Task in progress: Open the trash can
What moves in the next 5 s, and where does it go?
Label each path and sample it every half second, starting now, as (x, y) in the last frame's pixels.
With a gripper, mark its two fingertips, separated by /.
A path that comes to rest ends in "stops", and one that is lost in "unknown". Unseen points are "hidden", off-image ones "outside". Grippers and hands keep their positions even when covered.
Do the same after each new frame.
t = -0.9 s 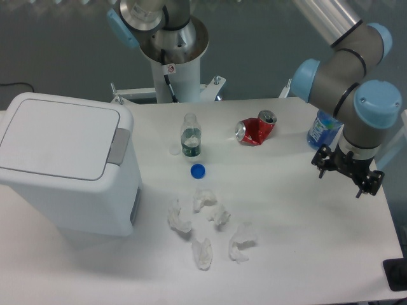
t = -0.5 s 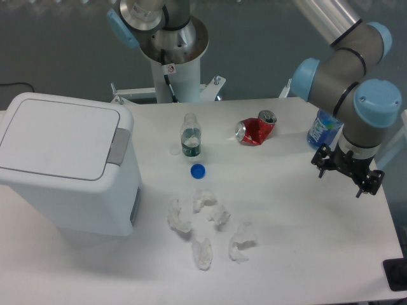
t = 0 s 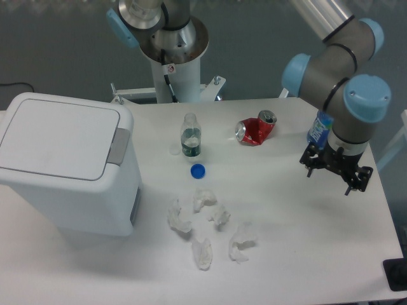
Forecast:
white trash can lid: (58, 139) (58, 139) (58, 139) (58, 139) (58, 139) (58, 139) (58, 139) (58, 139) (58, 139) (56, 137) (32, 121)
gripper: (345, 190)/(311, 174) (321, 191)/(282, 178) (252, 180)/(210, 165) (200, 163)/(175, 155) (163, 150)/(163, 150) (141, 150)/(141, 150) (130, 151)/(130, 151) (127, 152)/(127, 152) (124, 151)/(124, 151) stops

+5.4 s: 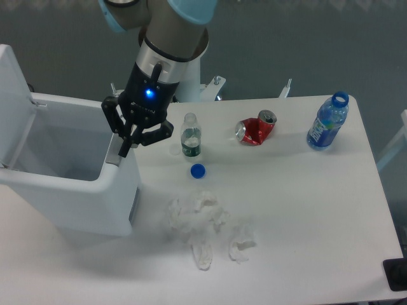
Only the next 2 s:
gripper: (124, 154)/(124, 154) (169, 164)/(123, 146) (229, 176)/(187, 165) (264, 191)/(223, 178) (294, 202)/(260, 186)

